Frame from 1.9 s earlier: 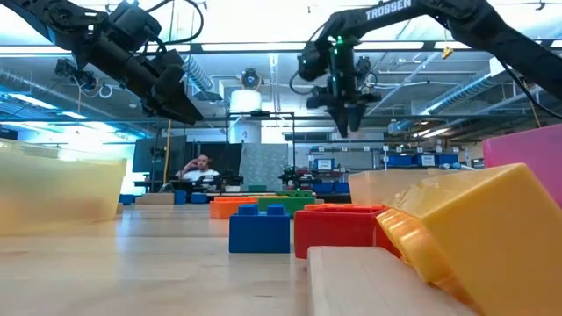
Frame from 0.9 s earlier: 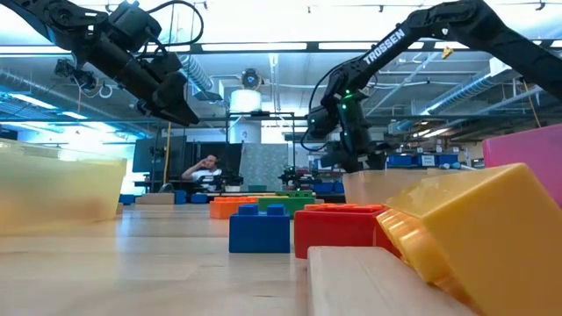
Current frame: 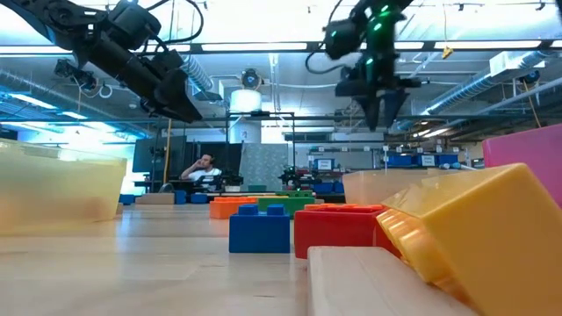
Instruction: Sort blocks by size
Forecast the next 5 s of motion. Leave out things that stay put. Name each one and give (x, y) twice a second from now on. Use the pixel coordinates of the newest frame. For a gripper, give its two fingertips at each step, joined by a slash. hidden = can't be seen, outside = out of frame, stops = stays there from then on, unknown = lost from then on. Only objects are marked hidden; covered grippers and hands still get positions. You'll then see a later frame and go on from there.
small wooden block: (114, 209) (114, 209) (114, 209) (114, 209) (114, 209) (117, 208) (119, 208) (121, 209) (123, 209) stops
robot's left gripper: (194, 121)/(202, 119) (166, 118)/(160, 120) (142, 131)/(124, 129) (132, 155)/(107, 155) (114, 184)/(84, 184) (106, 203)/(79, 204) (112, 203)/(86, 205) (110, 208)/(84, 210) (96, 209)/(86, 209) (110, 201)/(105, 201) (114, 199)/(97, 200)
robot's right gripper: (373, 132)/(388, 129) (421, 107)/(438, 108) (432, 112)/(449, 113) (429, 120)/(445, 121) (424, 121)/(440, 122) (417, 119)/(432, 121) (412, 117)/(427, 120) (405, 113)/(420, 118) (388, 104)/(404, 112) (378, 96)/(393, 107) (366, 87)/(381, 99)

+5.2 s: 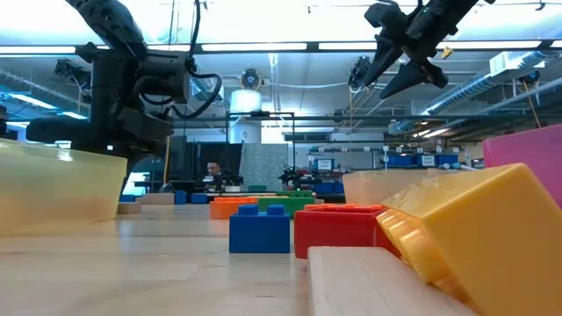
small wooden block: (126, 208) (130, 208) (132, 208) (139, 207) (150, 206) (144, 206) (139, 206) (138, 206) stops
translucent yellow bin: (60, 187) (60, 187) (60, 187) (65, 187) (73, 187) (72, 187) (71, 187) (70, 187) (69, 187) (62, 187) (59, 187)
robot's left gripper: (115, 198)/(97, 200) (123, 200)/(105, 202) (122, 202)/(104, 205) (141, 192)/(119, 202) (165, 172)/(147, 183) (156, 183)/(142, 196) (132, 190)/(115, 202) (141, 190)/(123, 198) (121, 191)/(99, 190) (90, 191)/(62, 183) (101, 189)/(73, 188)

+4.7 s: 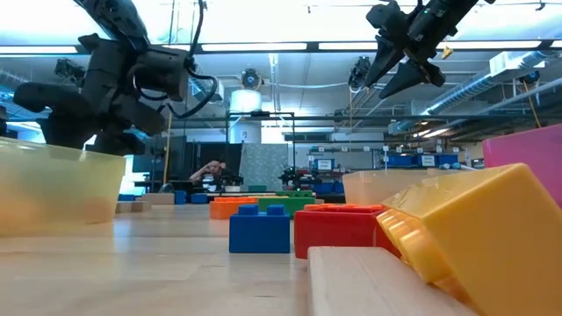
large wooden block: (155, 199) (155, 199) (155, 199) (155, 199) (155, 199) (155, 199) (155, 199) (155, 199) (149, 200) stops
robot's left gripper: (89, 190)/(61, 183) (92, 194)/(60, 192) (110, 197)/(82, 200) (113, 194)/(89, 199) (134, 191)/(115, 201) (126, 186)/(104, 192) (102, 193)/(77, 191) (94, 203)/(68, 202) (106, 202)/(83, 206) (139, 183)/(123, 193) (131, 191)/(112, 194)

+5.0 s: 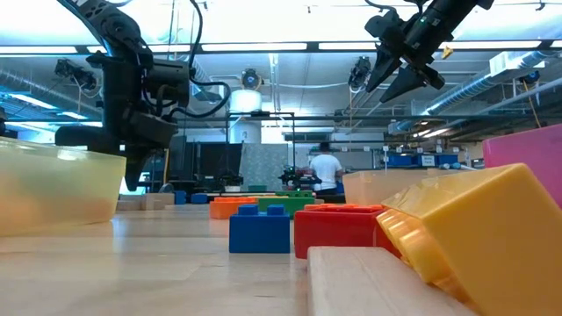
small wooden block: (127, 205) (123, 205) (118, 204) hidden hidden hidden (112, 204) (112, 204) (112, 204) hidden hidden
robot's left gripper: (131, 191)/(112, 194) (130, 197)/(110, 199) (125, 210)/(106, 213) (120, 200)/(112, 202) (116, 182)/(109, 183) (90, 196)/(79, 196) (87, 193)/(78, 193) (103, 191)/(100, 197) (93, 198)/(95, 206) (84, 213)/(87, 217) (96, 188)/(100, 188)
robot's right gripper: (367, 92)/(380, 102) (367, 92)/(380, 102) (367, 92)/(380, 102) (367, 92)/(380, 102) (372, 103)/(384, 113) (366, 106)/(379, 118) (357, 96)/(369, 110) (354, 93)/(367, 108) (353, 91)/(365, 107) stops

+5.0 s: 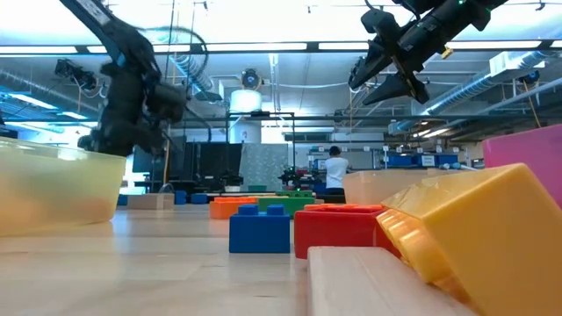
small wooden block: hidden (158, 124) (229, 50) (260, 65) (277, 68) (277, 63) (278, 60) (310, 47) (364, 91) (393, 129) hidden
robot's left gripper: (96, 188)/(100, 188) (160, 128)/(165, 121) (238, 52)/(240, 41) (264, 65)/(267, 55) (277, 64)/(281, 56) (279, 58)/(283, 50) (278, 60)/(283, 50) (275, 63)/(283, 50) (267, 83)/(278, 70) (263, 85)/(274, 71) (268, 76)/(279, 62)
robot's right gripper: (351, 89)/(363, 104) (335, 63)/(345, 81) (326, 33)/(332, 53) (284, 41)/(297, 51) (274, 67)/(289, 69) (273, 69)/(288, 74) (276, 69)/(281, 71) (311, 69)/(316, 70) (381, 88)/(385, 89) (401, 162)/(406, 163) (416, 194)/(421, 195)

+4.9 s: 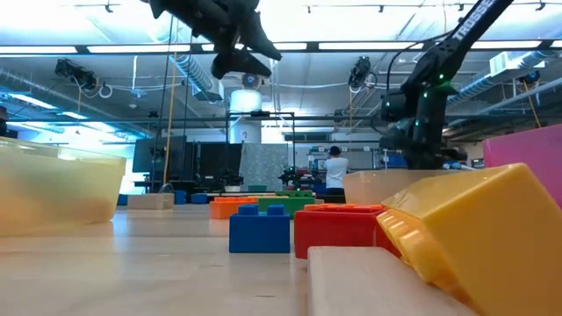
robot's left gripper: (270, 74)/(280, 60) (267, 79)/(278, 65) (263, 80)/(271, 66) (219, 67)/(225, 52) (189, 45)/(187, 22) (187, 44)/(183, 20) (187, 45)/(183, 20) (190, 40)/(185, 15) (191, 36)/(186, 13) (192, 40)/(188, 19) (191, 41)/(188, 19)
robot's right gripper: (414, 189)/(419, 190) (406, 185)/(426, 188) (415, 138)/(435, 142) (416, 105)/(440, 114) (422, 142)/(447, 144) (460, 191)/(487, 189) (468, 214)/(497, 213) (474, 211)/(489, 211) (458, 115)/(476, 119) outside outside

